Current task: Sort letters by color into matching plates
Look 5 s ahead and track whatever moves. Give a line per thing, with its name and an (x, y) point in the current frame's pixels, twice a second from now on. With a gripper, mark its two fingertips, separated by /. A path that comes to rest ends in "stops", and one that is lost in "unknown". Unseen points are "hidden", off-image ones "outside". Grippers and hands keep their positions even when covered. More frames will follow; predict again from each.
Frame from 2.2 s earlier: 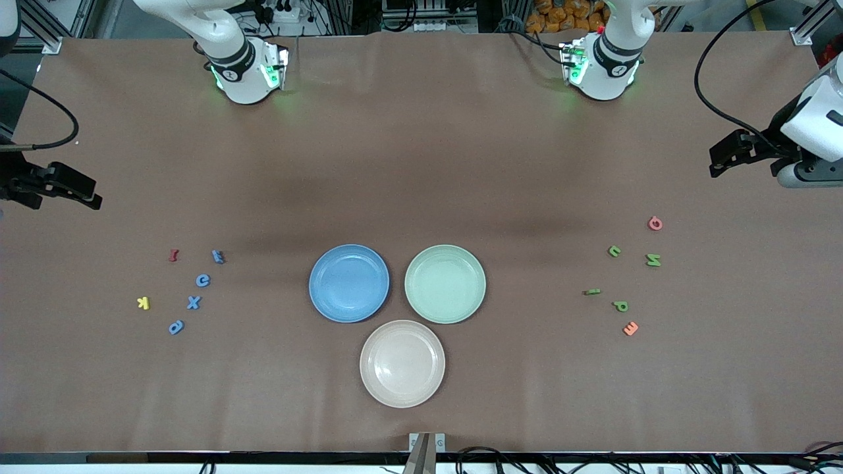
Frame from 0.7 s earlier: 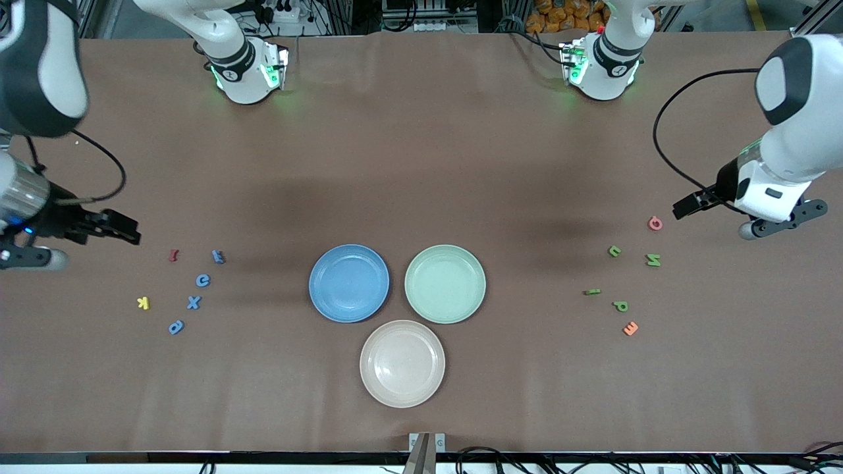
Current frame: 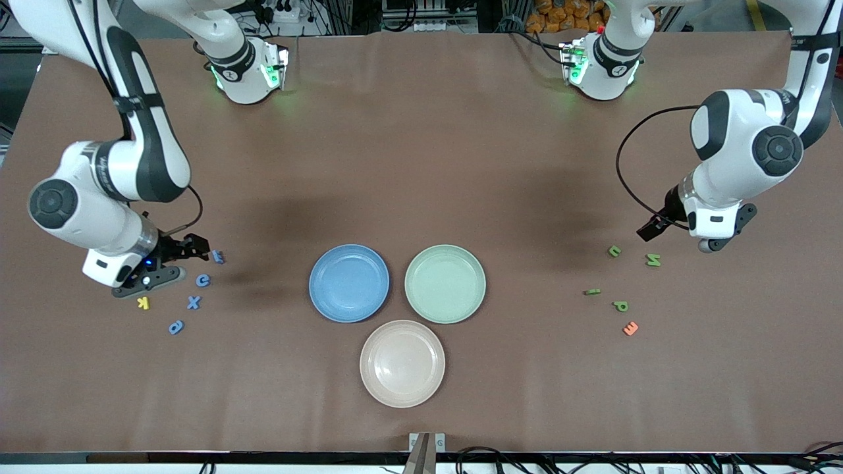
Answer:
blue letter E: (217, 257) (217, 257) (217, 257) (217, 257) (217, 257) (218, 258) (229, 267) (266, 273) (311, 275) (347, 281) (353, 282)
robot's left gripper: (642, 234)/(667, 209) (629, 253)/(647, 225) (622, 264)/(635, 236) (611, 265)/(627, 239) (609, 267)/(625, 241) (608, 268)/(624, 243) (607, 268)/(622, 243) (606, 261)/(613, 251) (608, 259)/(612, 252) (589, 272)/(594, 266) (545, 279)/(551, 273)
robot's right gripper: (166, 270)/(204, 257) (187, 277)/(222, 263) (195, 269)/(227, 255) (201, 263)/(231, 251) (215, 258)/(225, 254) (219, 259)/(223, 257) (218, 269)/(222, 267) (264, 272)/(268, 271) (322, 266)/(326, 265) (335, 272)/(349, 269) (276, 291)/(311, 283)

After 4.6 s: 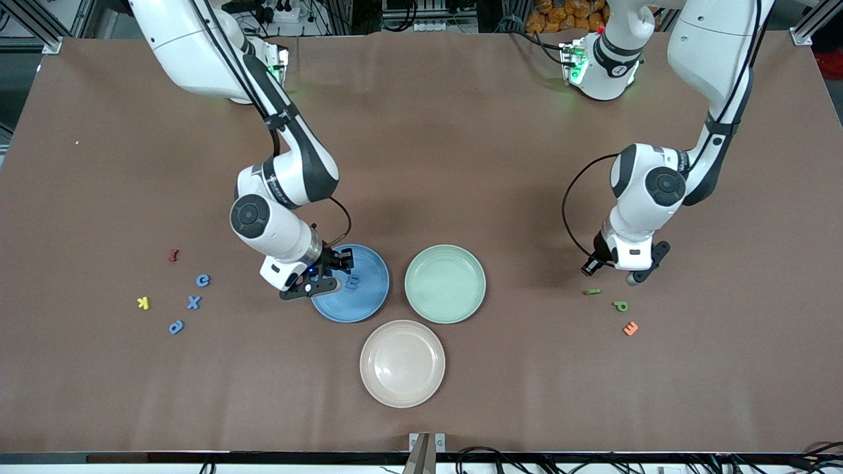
blue letter G: (203, 280) hidden hidden (203, 280) (203, 280) (203, 280) (203, 280) (204, 282) (222, 288) (269, 289) (319, 281)
robot's left gripper: (586, 273)/(591, 267) (533, 278)/(540, 271) (466, 269)/(473, 264) (444, 274)/(458, 266) (480, 298)/(504, 276) (539, 314)/(548, 282) (578, 312)/(577, 277) (587, 310)/(585, 275) (597, 311)/(598, 276) stops
robot's right gripper: (331, 274)/(348, 270) (265, 292)/(300, 284) (200, 284)/(235, 283) (172, 280)/(207, 276) (179, 279)/(213, 277) (183, 278)/(216, 276) (195, 280)/(215, 279) (198, 281)/(210, 280) (214, 286)/(226, 284) (264, 291)/(277, 289) (321, 275)/(333, 273)

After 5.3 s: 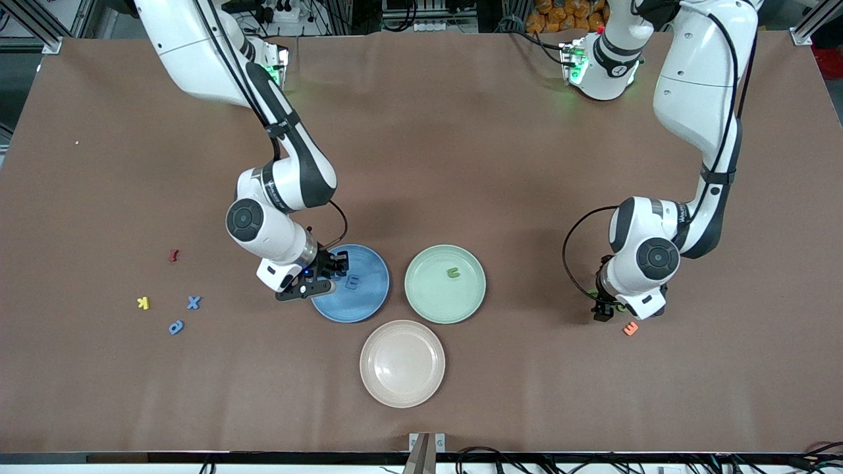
blue letter X: (194, 303) (194, 303) (194, 303) (194, 303) (194, 303) (194, 303) (194, 303) (194, 303) (194, 303) (201, 305) (217, 310)
green letter B: (593, 292) (593, 292) hidden hidden hidden hidden (450, 276) (454, 281) (459, 286) stops
robot's left gripper: (595, 310)/(599, 276) (592, 311)/(595, 278) (591, 304)/(592, 296) (589, 304)/(589, 300) (546, 302)/(547, 298) (490, 286)/(491, 282) (452, 272)/(455, 268) (459, 284)/(473, 262) (506, 292)/(532, 266) (556, 306)/(577, 276) (605, 332)/(609, 295)
robot's right gripper: (329, 275)/(344, 272) (299, 290)/(333, 281) (234, 310)/(268, 301) (183, 306)/(217, 293) (159, 296)/(193, 288) (174, 291)/(207, 292) (176, 294)/(209, 296) (174, 297)/(207, 299) (181, 300)/(203, 302) (189, 303)/(199, 304) (202, 311)/(212, 311)

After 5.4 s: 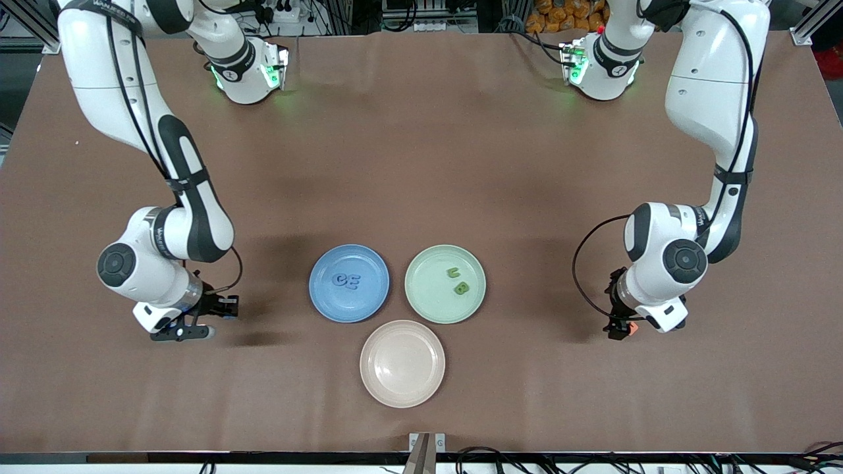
blue letter X: (229, 315) (276, 304) (324, 293) (342, 294) stops
robot's left gripper: (608, 330)/(608, 294) (618, 325)/(619, 291) (614, 323)/(618, 290) (619, 324)/(624, 291) (621, 324)/(625, 291) (621, 323)/(624, 297) (622, 316)/(624, 307) (609, 321)/(611, 311) (544, 301)/(548, 292) (487, 275)/(492, 267) (457, 264)/(463, 256)
robot's right gripper: (226, 313)/(236, 313) (287, 304)/(298, 302) (320, 293)/(331, 290) (323, 294)/(349, 285) (265, 317)/(298, 303) (196, 325)/(231, 313) (157, 317)/(191, 316) (168, 306)/(193, 323) (164, 303)/(185, 325) (163, 309)/(184, 331) (162, 313)/(182, 335)

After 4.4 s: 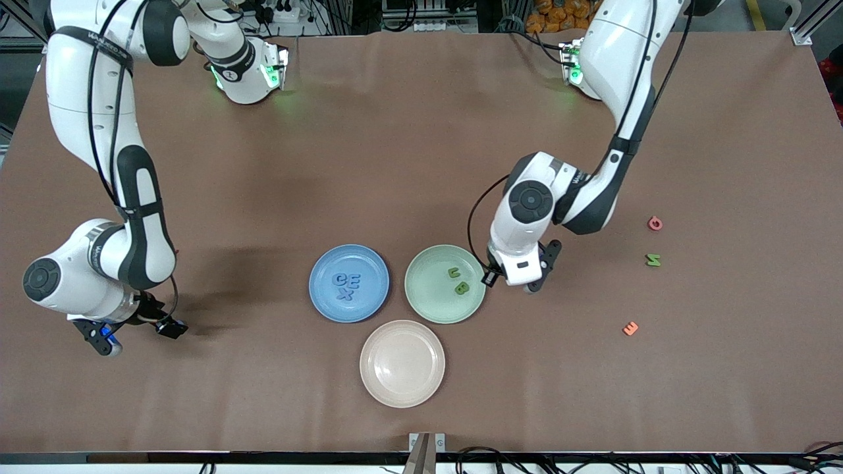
blue lowercase letter g: hidden (175, 327) (175, 327) (175, 327) (186, 328) (227, 332) (282, 332) (339, 311) (361, 294) stops
robot's left gripper: (492, 277)/(497, 269) (466, 267)/(472, 259) (438, 260)/(445, 251) (449, 274)/(474, 251) (490, 271)/(522, 254) (569, 270)/(607, 259) (602, 245)/(642, 241) (631, 224)/(672, 226) (639, 229)/(678, 235) (645, 244)/(681, 251) (643, 257)/(678, 261)
robot's right gripper: (162, 307)/(183, 329) (161, 313)/(183, 335) (168, 318)/(181, 332) (170, 322)/(177, 330) (175, 325)/(182, 330) (215, 333)/(224, 336) (279, 332)/(288, 333) (334, 309)/(344, 309) (351, 292)/(362, 291) (329, 296)/(362, 291) (255, 323)/(292, 314)

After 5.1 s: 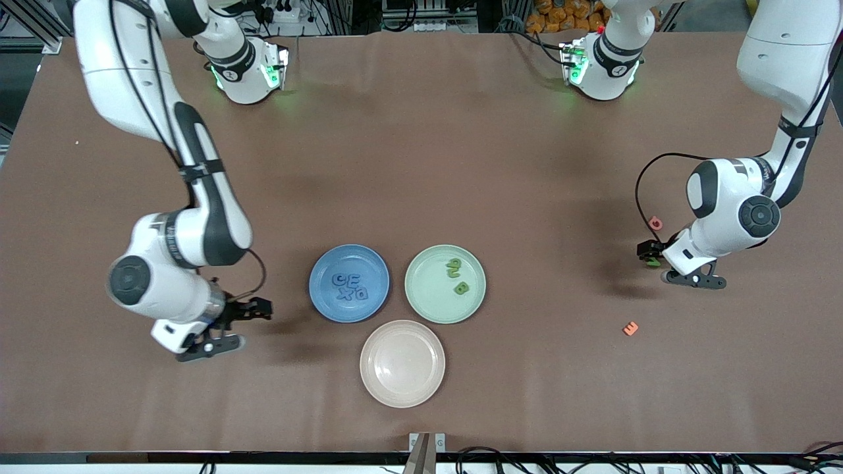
green letter N: (653, 259) (653, 259) (653, 259) (653, 259) (653, 261) (619, 274) hidden hidden (450, 271) (438, 286) (436, 288)
robot's left gripper: (642, 257)/(677, 261) (639, 257)/(673, 261) (636, 258)/(670, 262) (649, 262)/(663, 263) (648, 266)/(660, 267) (623, 279)/(636, 279) (545, 273)/(558, 269) (496, 277)/(507, 271) (456, 271)/(467, 265) (465, 288)/(491, 270) (558, 305)/(590, 286)
robot's right gripper: (234, 325)/(270, 316) (163, 316)/(202, 309) (111, 265)/(154, 257) (90, 208)/(139, 204) (68, 174)/(121, 176) (59, 190)/(110, 193) (43, 192)/(94, 197) (46, 193)/(97, 198) stops

